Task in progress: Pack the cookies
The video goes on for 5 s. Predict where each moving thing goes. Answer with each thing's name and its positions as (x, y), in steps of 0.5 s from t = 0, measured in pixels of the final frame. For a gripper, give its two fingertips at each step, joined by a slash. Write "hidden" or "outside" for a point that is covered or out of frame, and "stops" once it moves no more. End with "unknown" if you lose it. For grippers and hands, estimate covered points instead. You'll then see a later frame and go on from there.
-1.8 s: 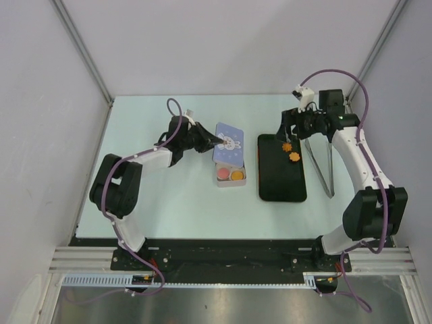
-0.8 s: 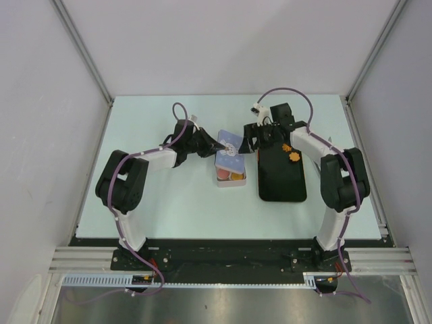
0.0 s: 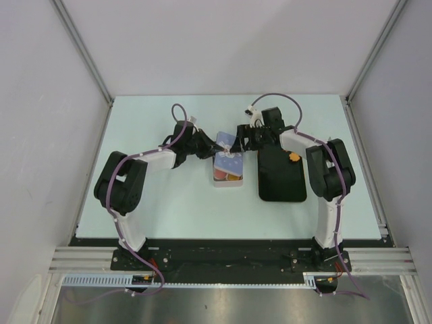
blue bunny tin lid: (229, 154) (228, 154) (228, 155) (226, 156) (224, 159) (223, 160) (221, 161) (220, 162) (219, 163) (219, 163) (215, 162)
cookie tin base: (227, 164) (227, 164) (227, 164) (226, 164) (224, 165) (221, 166) (218, 167) (216, 167) stops
robot's left gripper: (222, 150)/(223, 149) (220, 151)/(222, 150) (218, 155)/(221, 153) (217, 156)/(220, 154) (215, 158)/(218, 156) (214, 159)/(217, 157) (209, 162)/(215, 160) (205, 165)/(213, 162) (202, 164)/(210, 162) (199, 160)/(208, 157) (198, 162)/(207, 160)
robot's right gripper: (231, 151)/(243, 149) (229, 150)/(241, 148) (228, 150)/(240, 148) (226, 151)/(239, 149) (225, 153)/(237, 150) (224, 153)/(237, 150) (222, 155)/(235, 150) (222, 156)/(234, 151) (220, 158)/(233, 153) (221, 161)/(233, 155) (218, 161)/(231, 155)

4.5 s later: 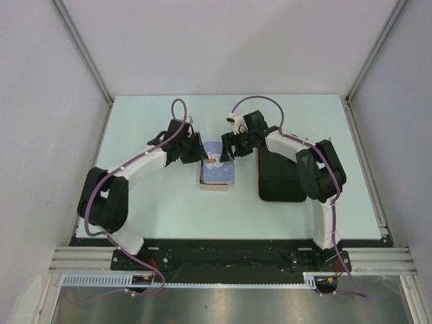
robot's left gripper: (199, 160)/(208, 157) (198, 162)/(207, 160) (198, 166)/(207, 164) (200, 170)/(209, 169) (201, 173)/(212, 171) (201, 173)/(213, 171) (201, 173)/(213, 171) (201, 175)/(213, 174) (202, 176)/(211, 175) (201, 176)/(214, 175) (193, 156)/(210, 154)
robot's right gripper: (221, 161)/(233, 155) (218, 161)/(231, 155) (218, 164)/(231, 158) (219, 165)/(232, 159) (220, 169)/(233, 163) (220, 174)/(231, 167) (219, 177)/(230, 170) (220, 179)/(230, 172) (220, 182)/(229, 176) (224, 182)/(235, 175) (236, 158)/(250, 150)

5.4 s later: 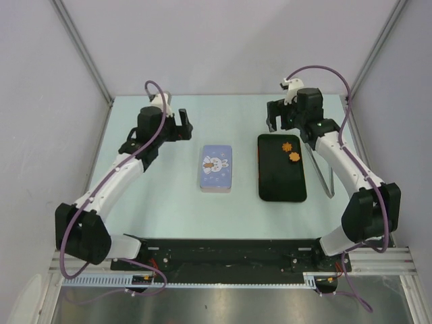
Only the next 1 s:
robot's left gripper: (168, 127)/(190, 126) (138, 100)/(163, 98) (134, 93)/(159, 92)
robot's right gripper: (268, 121)/(290, 115) (298, 105)/(324, 102) (304, 98)/(331, 97)

